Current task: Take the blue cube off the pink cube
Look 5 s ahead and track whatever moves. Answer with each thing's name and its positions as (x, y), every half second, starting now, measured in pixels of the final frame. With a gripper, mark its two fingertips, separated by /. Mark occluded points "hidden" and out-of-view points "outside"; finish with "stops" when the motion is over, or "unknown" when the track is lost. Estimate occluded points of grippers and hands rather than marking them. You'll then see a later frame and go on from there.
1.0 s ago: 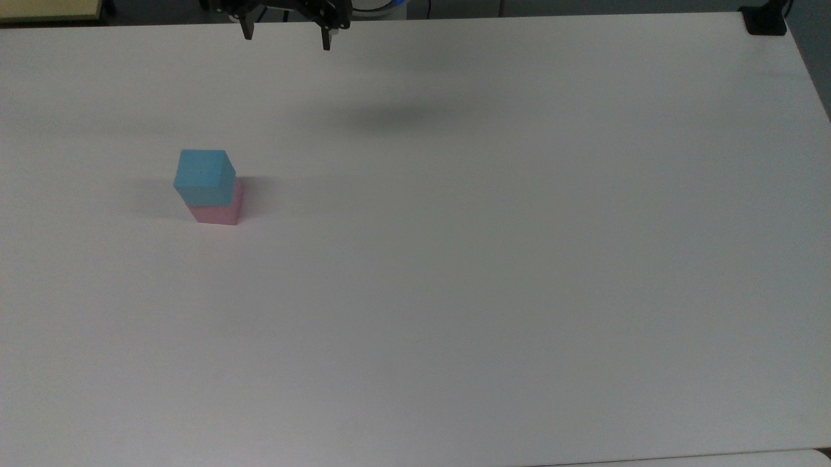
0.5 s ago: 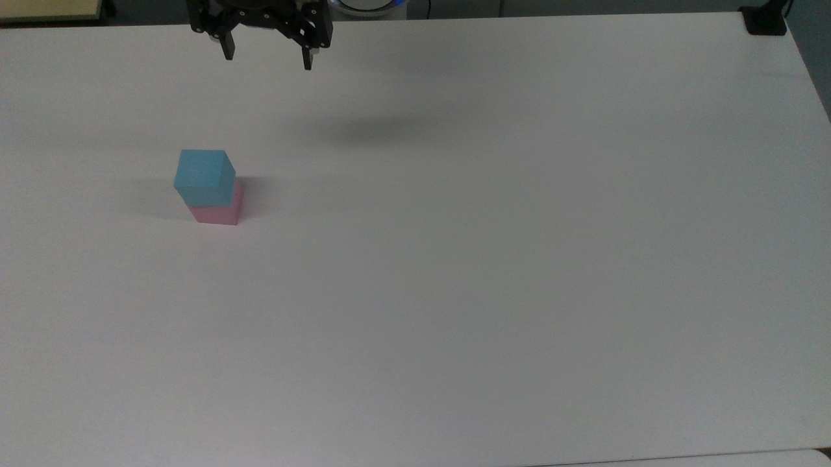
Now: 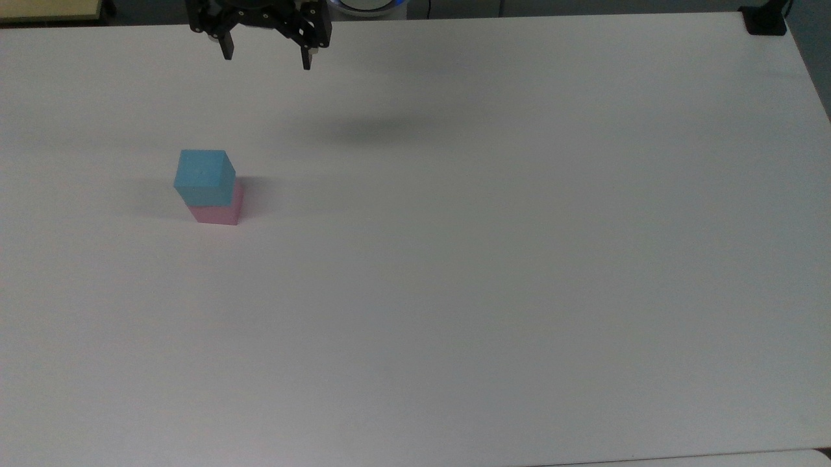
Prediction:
blue cube: (205, 178) (205, 178) (205, 178) (205, 178) (204, 178) (181, 166) (130, 137) (93, 120) (87, 126) stops
gripper: (232, 56)/(303, 65) (183, 97)/(253, 110) (145, 137)/(211, 144) (160, 157)/(223, 163) (175, 164)/(221, 167) (177, 164)/(215, 167) (95, 113)/(134, 115) (58, 106)/(95, 106) (60, 115)/(100, 114) (52, 84)/(114, 91) (207, 48)/(277, 54)

